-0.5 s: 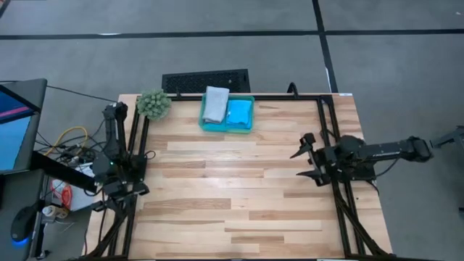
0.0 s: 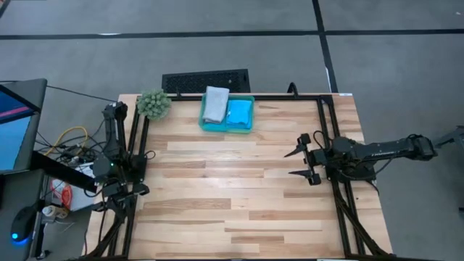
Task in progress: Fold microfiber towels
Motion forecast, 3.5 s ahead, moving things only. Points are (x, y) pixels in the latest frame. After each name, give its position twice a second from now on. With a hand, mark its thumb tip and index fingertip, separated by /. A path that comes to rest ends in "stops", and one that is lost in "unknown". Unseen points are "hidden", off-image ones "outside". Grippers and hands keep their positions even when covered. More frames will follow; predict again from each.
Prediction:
human hand: outside outside outside (3, 256)/(13, 243) (8, 232)/(25, 226) (12, 217)/(32, 216) stops

